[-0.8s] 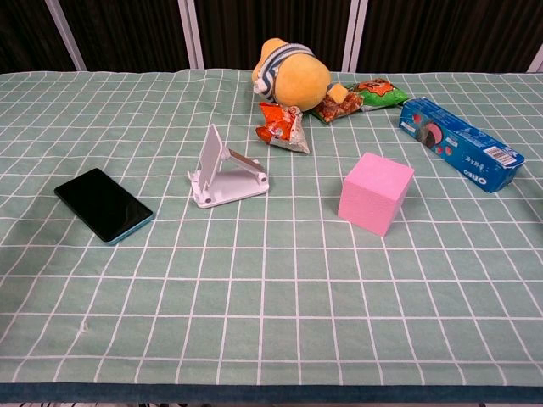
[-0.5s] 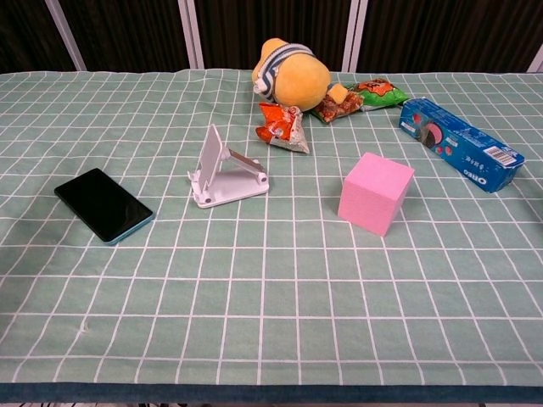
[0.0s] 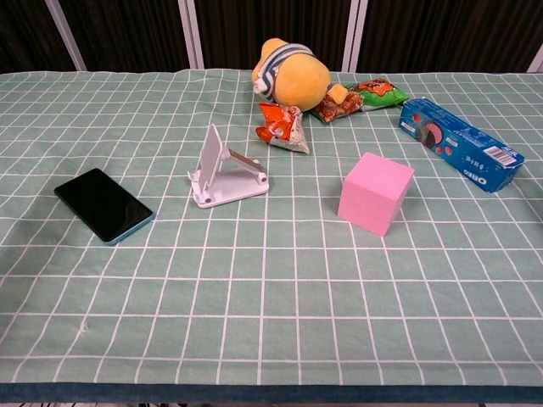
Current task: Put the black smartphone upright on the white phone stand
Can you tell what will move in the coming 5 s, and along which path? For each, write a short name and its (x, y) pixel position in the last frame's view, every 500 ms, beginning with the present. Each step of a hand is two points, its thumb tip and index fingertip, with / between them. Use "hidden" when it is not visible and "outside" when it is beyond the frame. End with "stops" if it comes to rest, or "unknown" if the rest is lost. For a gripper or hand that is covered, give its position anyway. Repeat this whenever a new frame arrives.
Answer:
black smartphone: (104, 206) (104, 206) (104, 206) (104, 206) (104, 206) (104, 207) (107, 208) (106, 206) (114, 169) (131, 126) (157, 104)
left robot hand: outside outside (19, 203)/(81, 135) (47, 218)/(112, 159) (67, 226)/(132, 173) (75, 227)/(129, 184) (82, 224)/(127, 191) (83, 223)/(127, 191) (92, 189)/(131, 152) (119, 151)/(143, 112) (155, 129)/(162, 92)

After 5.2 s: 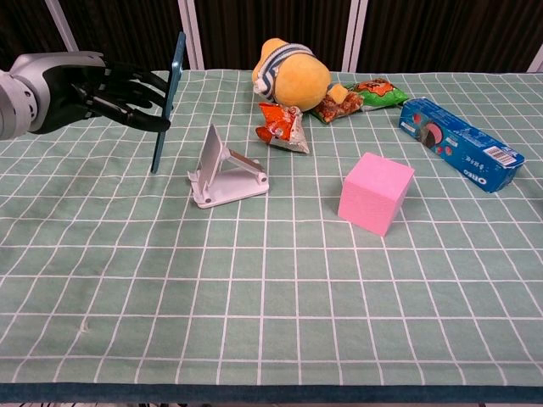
black smartphone: (168, 103) (182, 110) (195, 119) (202, 125) (203, 129) (203, 134) (203, 137) (203, 136) (201, 135) (205, 134) (207, 133)
left robot hand: (169, 125)/(171, 89) (185, 126)/(182, 100) (199, 134)/(196, 108) (206, 139)/(203, 113) (207, 143)/(203, 117) (206, 149)/(204, 122) (205, 152)/(204, 124) (205, 151)/(204, 123) (205, 150)/(202, 122) (200, 153)/(198, 119) (190, 157)/(184, 112)

